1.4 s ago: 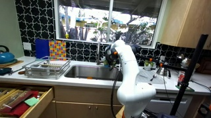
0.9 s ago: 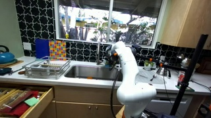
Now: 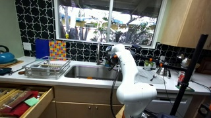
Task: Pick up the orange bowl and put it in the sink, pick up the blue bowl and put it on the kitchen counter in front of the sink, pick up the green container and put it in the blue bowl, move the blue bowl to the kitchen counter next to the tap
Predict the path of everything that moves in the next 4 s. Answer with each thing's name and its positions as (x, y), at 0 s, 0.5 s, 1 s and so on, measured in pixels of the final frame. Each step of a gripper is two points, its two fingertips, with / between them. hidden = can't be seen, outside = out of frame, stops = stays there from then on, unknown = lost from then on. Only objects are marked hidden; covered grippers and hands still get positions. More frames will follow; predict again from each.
gripper: (110, 66)/(110, 66) (110, 67)/(109, 66) (110, 66)/(109, 65) (111, 66)/(109, 63) (113, 64)/(110, 61) (115, 61)/(111, 58) (118, 58)/(112, 56) (120, 55)/(114, 54) (119, 55)/(113, 53)

